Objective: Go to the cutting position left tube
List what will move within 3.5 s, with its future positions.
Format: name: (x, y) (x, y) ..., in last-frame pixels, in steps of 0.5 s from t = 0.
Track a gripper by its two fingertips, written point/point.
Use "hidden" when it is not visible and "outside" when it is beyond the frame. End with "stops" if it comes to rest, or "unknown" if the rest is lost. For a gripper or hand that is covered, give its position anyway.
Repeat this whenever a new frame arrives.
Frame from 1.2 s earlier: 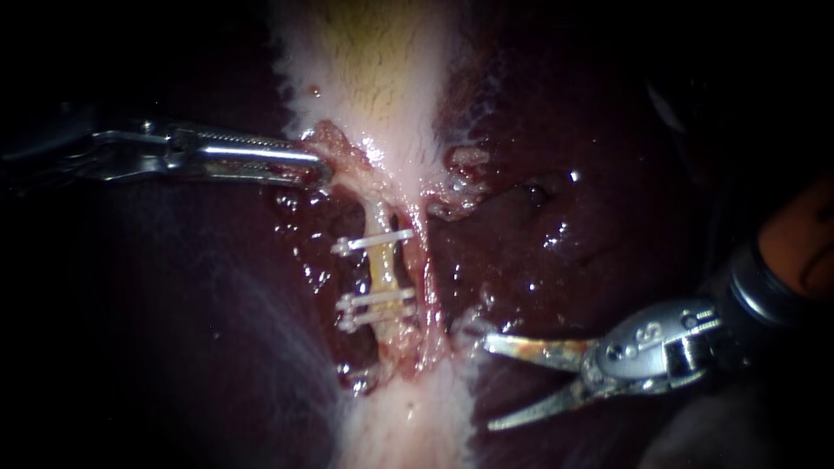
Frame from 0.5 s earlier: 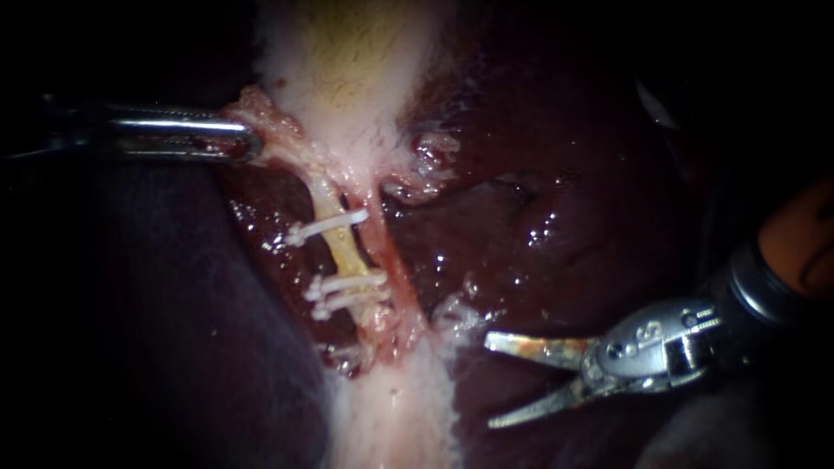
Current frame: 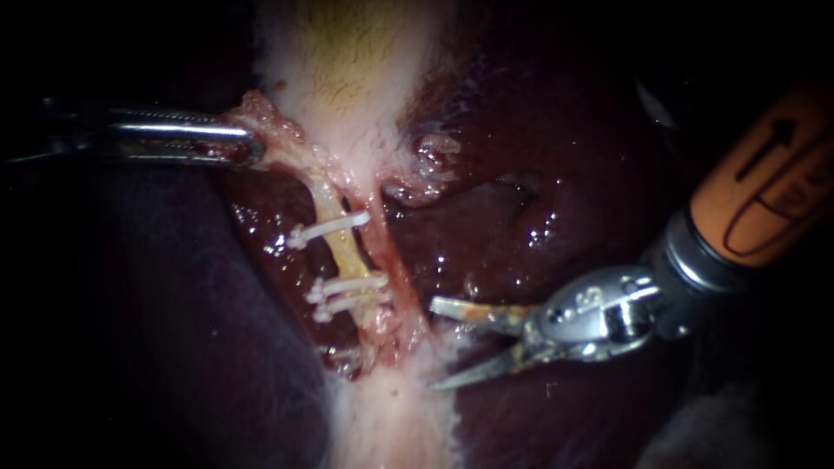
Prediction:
yellowish duct with white clips: (344, 251) (345, 252) (345, 253) (338, 255) (326, 258) (315, 261) (305, 260) (301, 259)
right gripper: (431, 304)/(426, 387) (398, 275)/(384, 353) (365, 247)/(341, 319) (326, 243)/(305, 310) (282, 254)/(271, 318) (247, 258)/(242, 320) (228, 254)/(222, 318) (219, 253)/(214, 319)

